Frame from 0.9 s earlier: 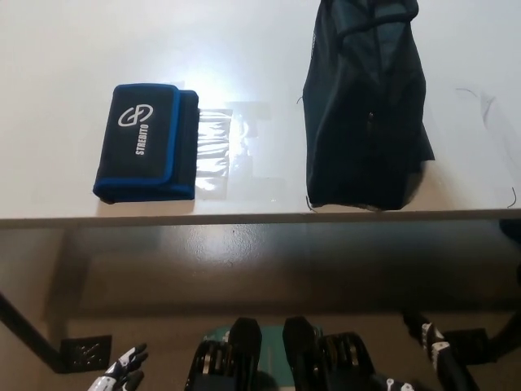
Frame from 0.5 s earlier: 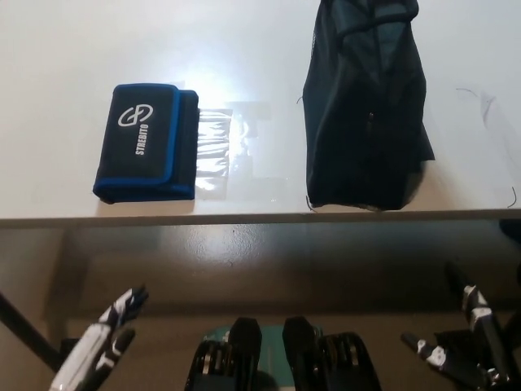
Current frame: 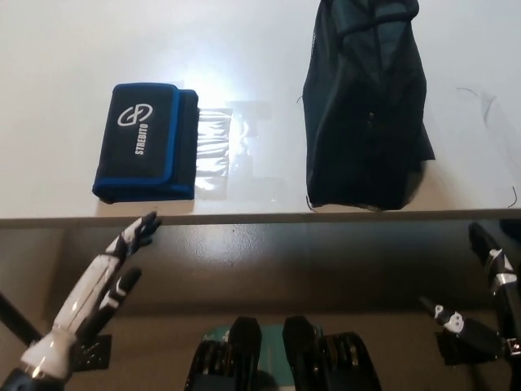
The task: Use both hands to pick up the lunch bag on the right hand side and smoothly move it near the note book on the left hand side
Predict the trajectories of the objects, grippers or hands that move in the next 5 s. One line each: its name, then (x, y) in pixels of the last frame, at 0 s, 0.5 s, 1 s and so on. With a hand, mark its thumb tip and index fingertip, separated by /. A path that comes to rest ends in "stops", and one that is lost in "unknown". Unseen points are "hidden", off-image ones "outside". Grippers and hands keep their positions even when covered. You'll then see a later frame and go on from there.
dark fabric lunch bag: (366, 103) (366, 103) (366, 103) (366, 103) (366, 103) (364, 97) (340, 91) (284, 92) (236, 95) (223, 96) (230, 98)
left robot hand: (138, 270)/(155, 213) (178, 194)/(196, 144) (195, 169)/(225, 115) (227, 107)/(256, 80) (258, 63)/(279, 64) (282, 54)/(295, 62) (290, 48)/(303, 59) (226, 56)/(244, 61) (138, 61)/(164, 57) (106, 63)/(135, 55) (90, 82)/(116, 78)
right robot hand: (422, 300)/(474, 225) (431, 230)/(494, 151) (441, 179)/(491, 118) (452, 134)/(483, 92) (451, 97)/(466, 71) (426, 60)/(434, 47) (391, 49)/(395, 40) (328, 54)/(335, 42) (273, 58)/(281, 45) (256, 61)/(265, 46) (299, 85)/(326, 54)

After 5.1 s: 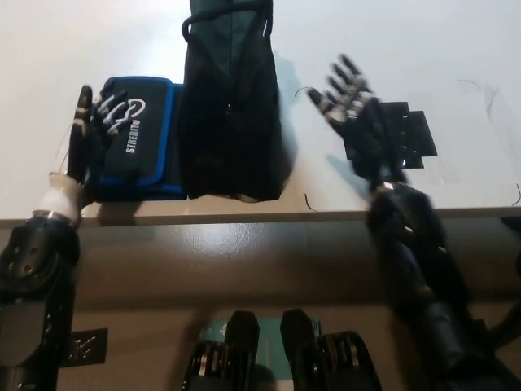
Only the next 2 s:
left robot hand: (87, 86)/(112, 83) (73, 152)/(99, 140) (48, 263)/(77, 237) (46, 296)/(73, 270) (59, 292)/(83, 270)
right robot hand: (310, 91)/(342, 56) (405, 155)/(449, 107) (444, 267)/(494, 201) (432, 293)/(481, 235) (430, 284)/(475, 231)

